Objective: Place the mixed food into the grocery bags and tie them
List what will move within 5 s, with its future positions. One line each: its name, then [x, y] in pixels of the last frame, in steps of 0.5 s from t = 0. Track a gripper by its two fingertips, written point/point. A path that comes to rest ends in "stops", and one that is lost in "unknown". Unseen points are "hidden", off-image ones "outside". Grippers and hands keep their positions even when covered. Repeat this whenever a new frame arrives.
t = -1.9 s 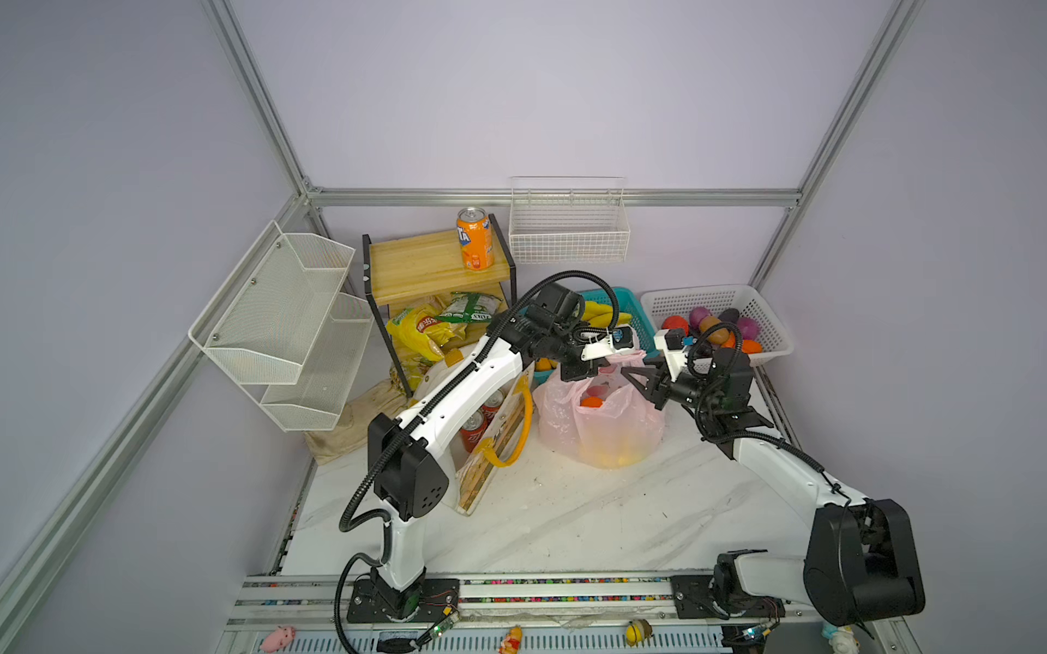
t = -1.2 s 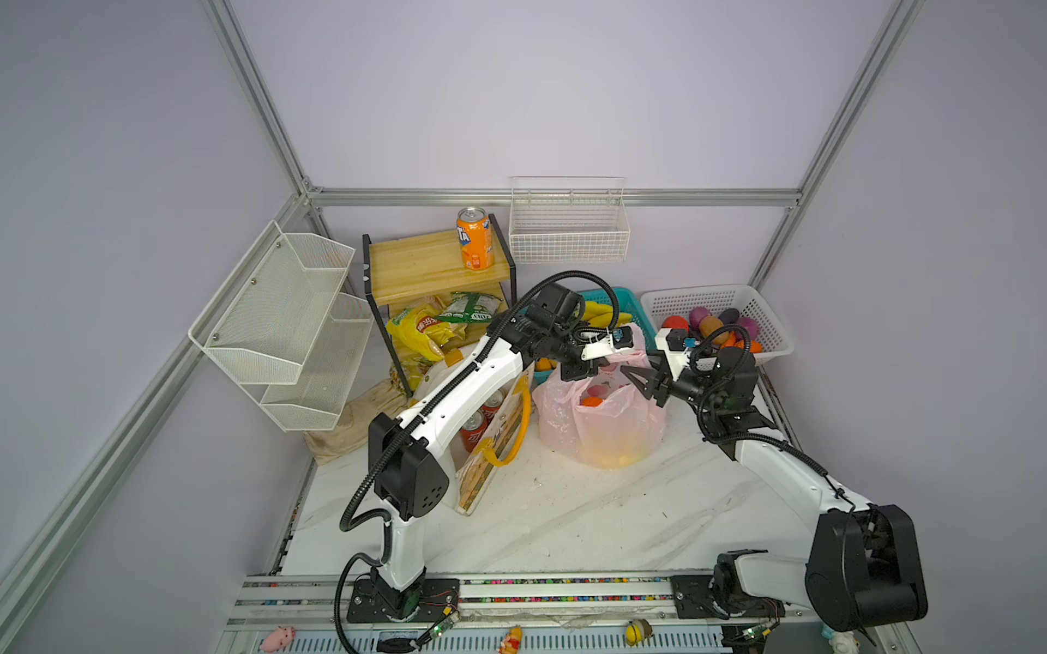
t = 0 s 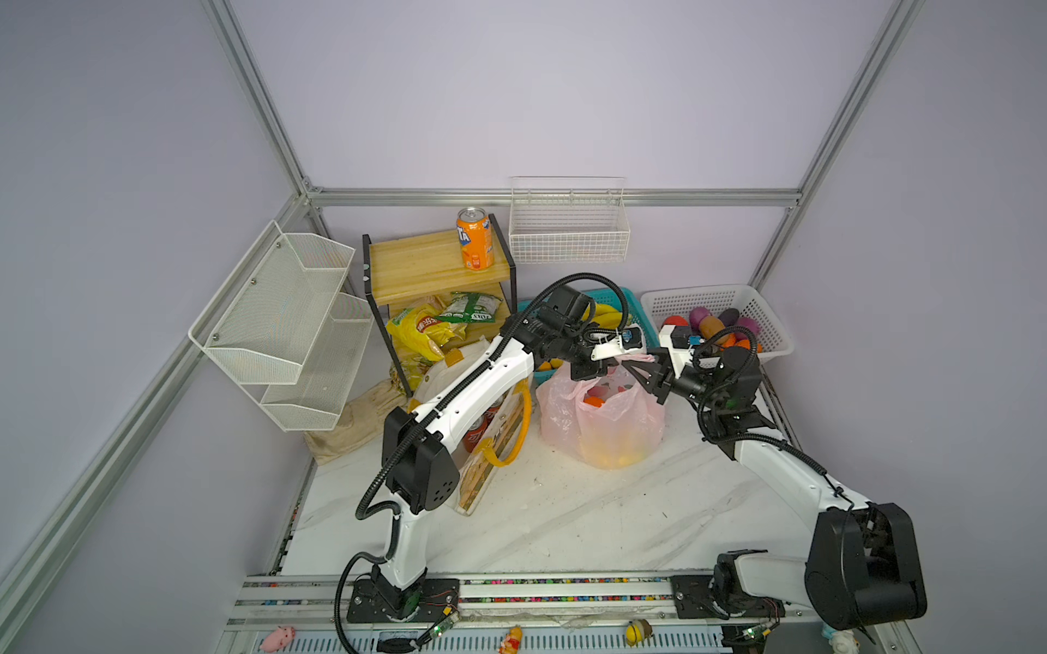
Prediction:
robot's left gripper: [618, 363]/[618, 364] [618, 364]/[619, 366] [618, 365]/[618, 366] [608, 318]/[617, 351] [634, 320]/[644, 346] [644, 335]/[644, 336] [627, 350]/[627, 351] [622, 348]/[622, 349] [617, 352]/[618, 353] [621, 364]/[621, 365] [619, 368]/[620, 369]

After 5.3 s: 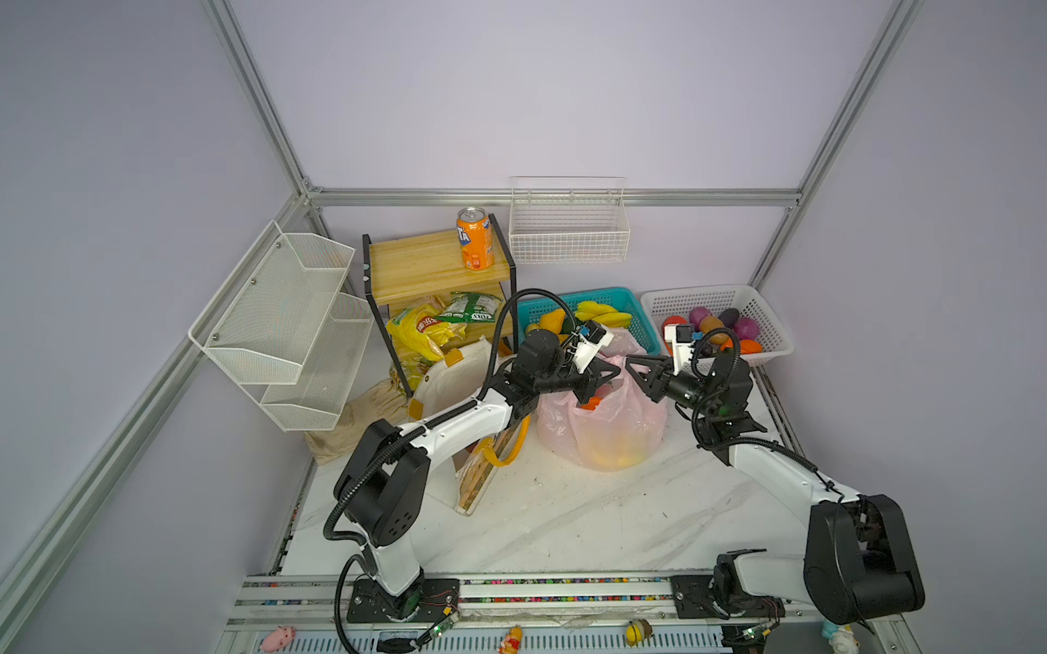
robot's left gripper: [619, 370]/[620, 371] [620, 371]/[620, 372] [620, 371]/[620, 372] [619, 372]/[620, 373] [623, 376]/[623, 377] [622, 379]/[623, 381] [619, 386]/[627, 404] [597, 351]/[607, 376] [607, 353]/[613, 377] [614, 371]/[616, 385] [616, 369]/[616, 370]

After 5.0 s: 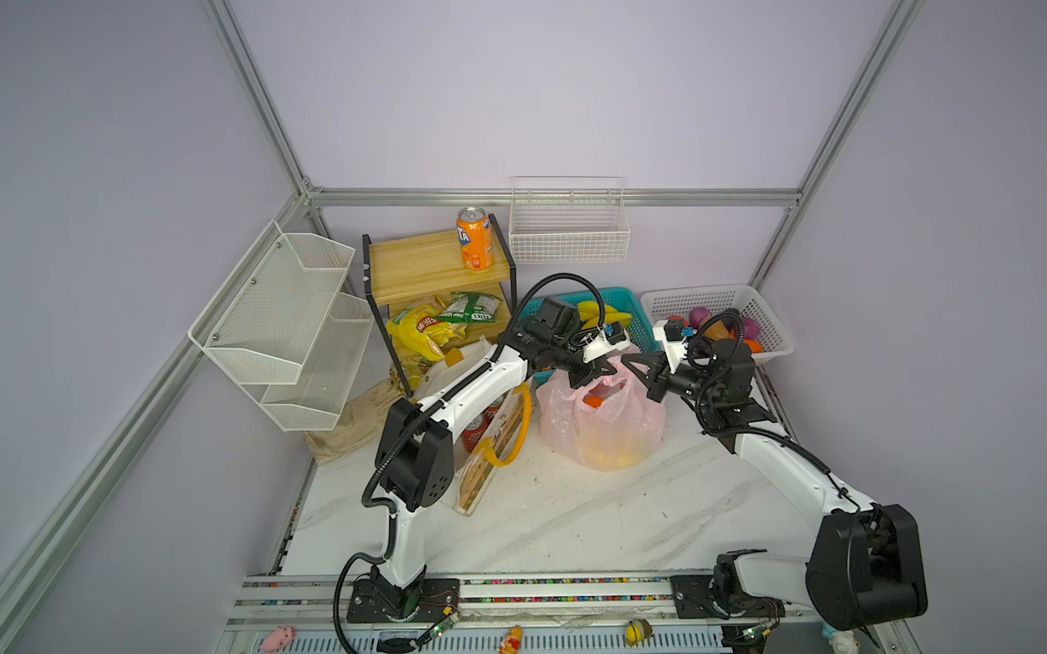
robot's right gripper: [623, 359]/[623, 358] [631, 357]/[643, 347] [645, 365]/[666, 361] [643, 374]/[666, 359] [628, 388]/[648, 358] [613, 393]/[623, 371] [612, 384]/[619, 368] [611, 376]/[614, 369] [614, 376]/[614, 375] [615, 375]/[616, 372] [612, 381]/[619, 367]

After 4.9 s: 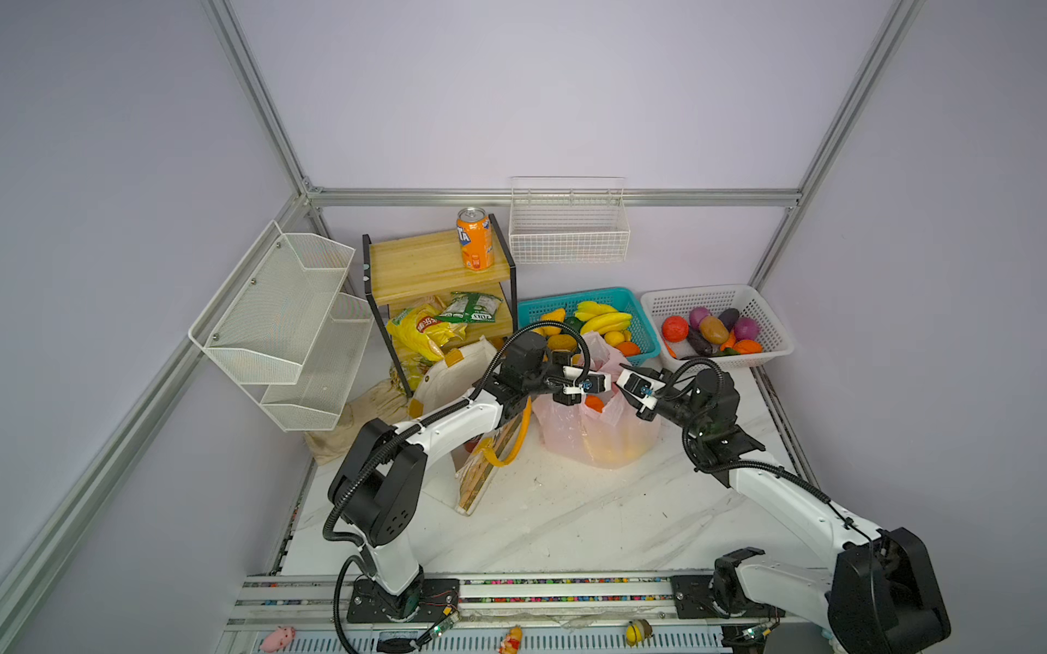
robot's left gripper: [604, 373]/[604, 375] [603, 374]/[603, 376] [596, 361]/[598, 380] [589, 377]/[591, 396] [596, 381]/[597, 382] [604, 387]/[604, 388] [623, 398]/[626, 406] [622, 389]/[632, 415] [598, 366]/[602, 378] [606, 367]/[607, 373] [612, 378]/[611, 396]
robot's right gripper: [612, 380]/[620, 366] [611, 374]/[613, 370] [613, 371]/[614, 370] [616, 370]/[616, 370] [620, 368]/[621, 367] [615, 369]/[616, 368] [620, 364]/[620, 363] [630, 369]/[631, 368] stops

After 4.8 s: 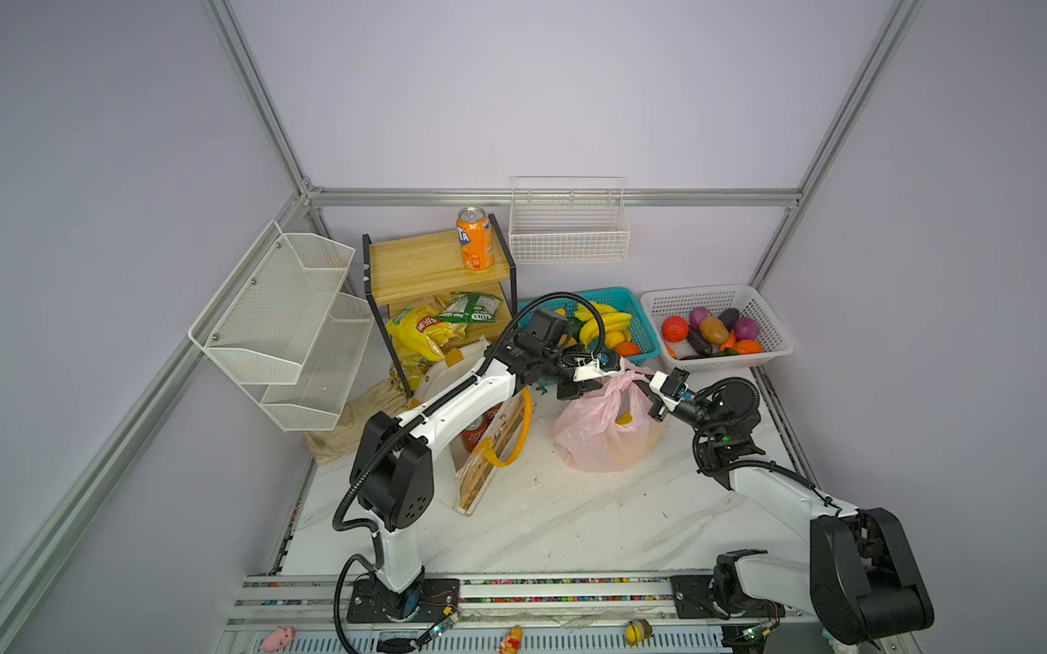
robot's left gripper: [608, 375]/[608, 388] [622, 369]/[621, 389] [628, 362]/[627, 387] [628, 369]/[627, 392] [630, 373]/[629, 394] [629, 377]/[628, 397] [629, 373]/[630, 389] [627, 378]/[627, 382] [619, 377]/[619, 378] [613, 371]/[613, 372] [612, 371]/[613, 372]
robot's right gripper: [626, 374]/[626, 373] [626, 373]/[626, 372] [626, 373]/[627, 372] [626, 373]/[627, 372] [626, 372]/[627, 371] [626, 372]/[627, 371] [627, 371]/[627, 370] [627, 371]/[628, 370] [627, 371]/[628, 370] [623, 376]/[632, 362] [628, 394]/[652, 371]

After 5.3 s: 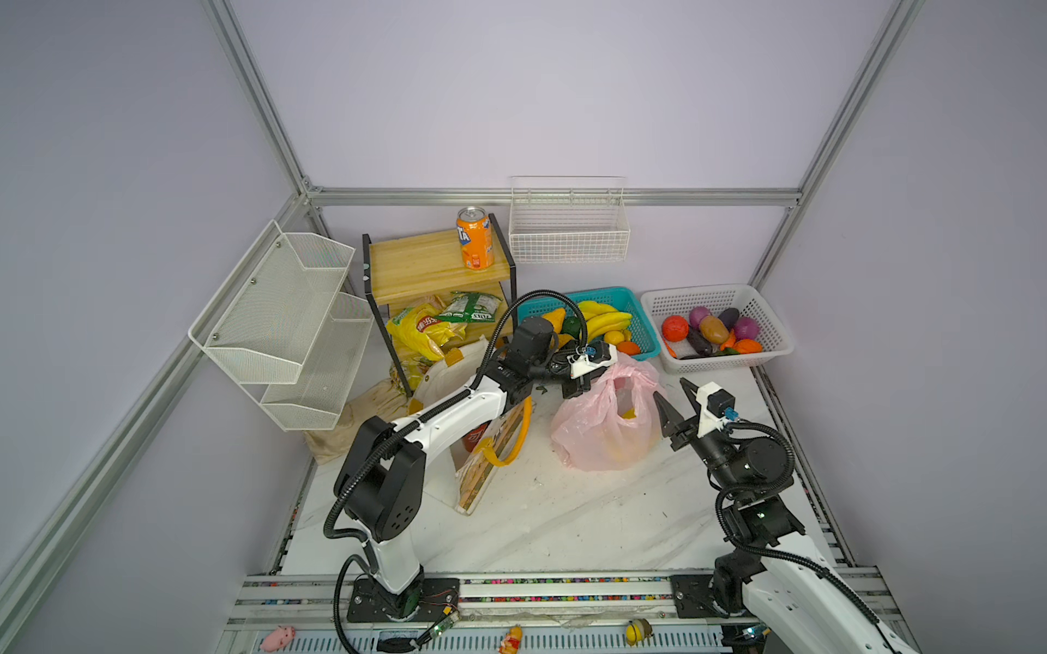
robot's left gripper: [613, 370]/[613, 371] [613, 370]/[613, 371] [613, 370]/[613, 372] [609, 366]/[610, 367] [601, 355]/[602, 356] [583, 345]/[583, 346] [563, 343]/[563, 344] [556, 344]/[556, 345] [535, 335]/[536, 336] [570, 332]/[573, 360] [581, 336]/[578, 361]
robot's right gripper: [654, 394]/[679, 381] [638, 396]/[657, 385] [641, 383]/[650, 377] [650, 388]/[651, 388] [642, 401]/[643, 401] [647, 408]/[648, 408] [661, 424]/[662, 424] [673, 426]/[673, 427] [684, 434]/[685, 434] [673, 418]/[673, 418] [671, 415]/[671, 415]

